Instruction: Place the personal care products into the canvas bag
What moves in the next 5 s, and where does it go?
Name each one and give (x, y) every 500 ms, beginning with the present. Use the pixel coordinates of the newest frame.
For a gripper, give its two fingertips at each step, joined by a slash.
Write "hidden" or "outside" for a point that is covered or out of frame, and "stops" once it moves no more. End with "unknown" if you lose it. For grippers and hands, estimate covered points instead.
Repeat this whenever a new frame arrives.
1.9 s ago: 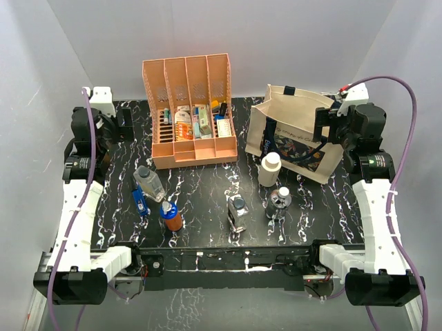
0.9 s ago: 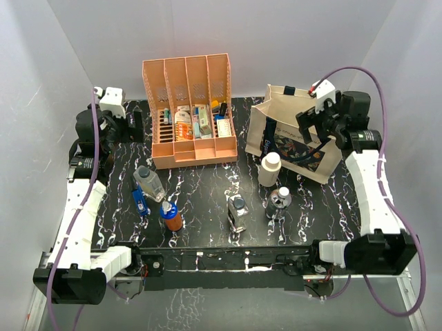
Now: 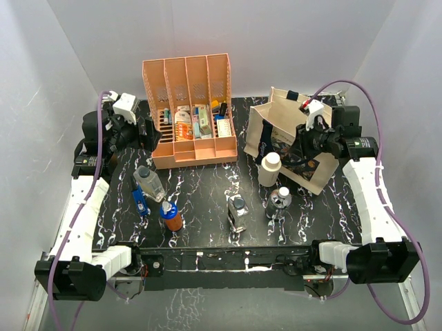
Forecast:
silver bottle with white cap: (278, 203) (278, 203) (278, 203) (278, 202) (279, 179) (279, 139) (286, 116) (286, 122) hidden hidden hidden
robot's left gripper: (137, 125)/(161, 132) (138, 128)/(162, 135) (139, 128)/(162, 136) (138, 129)/(162, 137) (139, 130)/(162, 138) (139, 132)/(162, 140) (138, 131)/(161, 139) (138, 131)/(162, 139) (140, 132)/(163, 140) (141, 132)/(163, 140) (142, 136)/(165, 144)
robot's right gripper: (289, 150)/(292, 148) (278, 181)/(290, 162) (281, 206)/(289, 187) (278, 198)/(283, 187) (280, 191)/(283, 183) (276, 140)/(281, 132) (282, 83)/(290, 77) (284, 110)/(292, 106) (273, 113)/(279, 109) (269, 121)/(275, 118) (262, 119)/(278, 110)

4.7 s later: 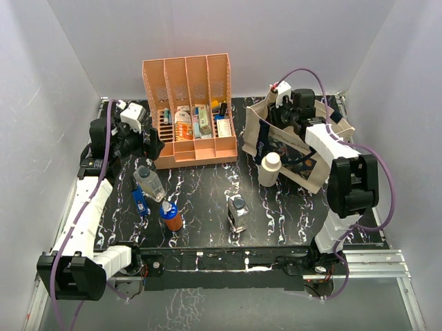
cream plastic bottle: (269, 170) (269, 170) (269, 170) (269, 170) (269, 170) (269, 170) (269, 170) (268, 172) (264, 171) (267, 125) (280, 102)
robot's right gripper: (266, 121)/(272, 118) (264, 108)/(284, 98) (272, 118)/(292, 99) (263, 168)/(276, 148) (264, 165)/(281, 149) (265, 163)/(279, 153) (265, 164)/(276, 155) (266, 163)/(276, 156) (260, 169)/(268, 160) (259, 119)/(268, 107) (280, 79)/(294, 72)

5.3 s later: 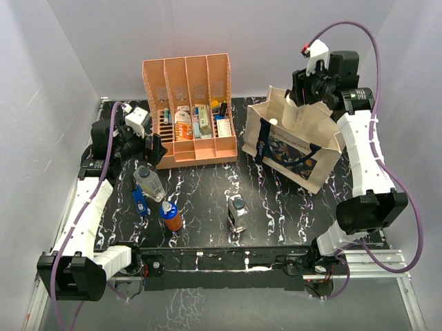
beige canvas bag: (296, 139) (296, 139) (296, 139) (291, 137) (287, 135) stops
silver bottle with white cap: (271, 136) (271, 136) (271, 136) (266, 133) stops
cream plastic bottle: (294, 110) (292, 136) hidden hidden hidden hidden hidden (278, 144) stops
robot's right gripper: (291, 94)/(304, 89) (291, 126)/(303, 121) (284, 127)/(295, 123) (277, 130)/(288, 127) (270, 129)/(281, 125) (270, 127)/(276, 125) (268, 119)/(283, 112) (286, 108)/(306, 98) (284, 145)/(301, 128) (288, 148)/(293, 142) (284, 153)/(285, 151)

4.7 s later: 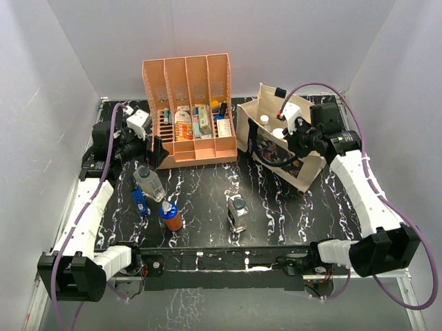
beige canvas bag: (287, 136) (286, 139) (286, 144) (287, 155) (288, 159) stops
silver bottle with white cap: (262, 132) (263, 135) (264, 140) (265, 147) (266, 149) hidden (266, 150) stops
cream plastic bottle: (276, 144) (276, 147) (275, 152) (274, 161) (275, 163) hidden hidden (275, 163) stops
robot's left gripper: (148, 140)/(169, 152) (148, 140)/(169, 151) (148, 141)/(169, 151) (148, 140)/(169, 151) (146, 141)/(166, 152) (142, 141)/(163, 151) stops
robot's right gripper: (289, 148)/(291, 146) (281, 157)/(283, 156) (278, 164)/(279, 163) (272, 175)/(273, 173) (268, 176)/(271, 170) (263, 169)/(273, 148) (244, 199)/(241, 171) (242, 216)/(236, 189) (240, 221)/(233, 195) (239, 221)/(232, 198) (239, 220)/(234, 199)

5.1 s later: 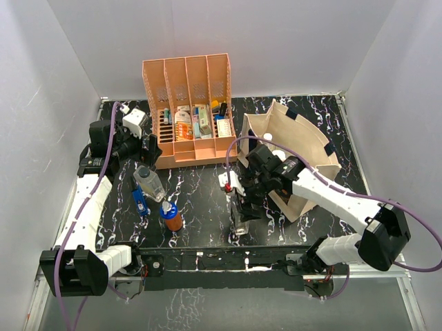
cream plastic bottle: (275, 163) (275, 163) (275, 163) (275, 163) (275, 163) (274, 163) (272, 160) (269, 157) stops
clear square bottle with dark label: (240, 216) (239, 185) (255, 132) (280, 143) (295, 155) (291, 165) (285, 168) (282, 167) stops
robot's right gripper: (240, 219)/(235, 198) (237, 192)/(238, 170) (250, 136)/(262, 113) (283, 119)/(304, 105) (288, 146)/(308, 133) (281, 160)/(298, 147) (275, 165)/(290, 152) (271, 162)/(285, 149) (272, 165)/(286, 153) (271, 164)/(286, 152) (272, 162)/(288, 149)

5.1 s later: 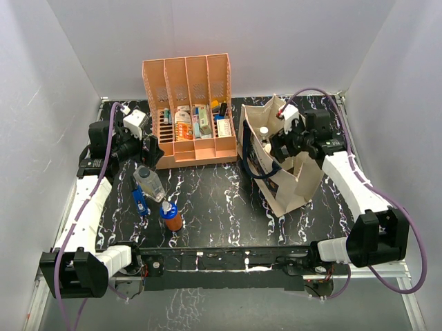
clear bottle with grey cap: (149, 183) (149, 183) (149, 183) (149, 183) (164, 183) (193, 190) (211, 200) stops
robot's left gripper: (143, 141)/(164, 152) (142, 142)/(162, 153) (135, 152)/(156, 165) (134, 168)/(155, 181) (149, 172)/(163, 183) (193, 164)/(199, 180) (214, 183)/(216, 200) (214, 184)/(215, 203) (206, 177)/(209, 200) (175, 150)/(187, 170) (140, 131)/(163, 143)
robot's right gripper: (271, 152)/(288, 139) (271, 137)/(290, 122) (256, 136)/(273, 118) (256, 137)/(274, 118) (257, 139)/(274, 119) (256, 155)/(268, 132) (262, 164)/(272, 141) (258, 168)/(267, 145) (250, 174)/(256, 149) (242, 168)/(248, 141) (229, 194)/(229, 167)

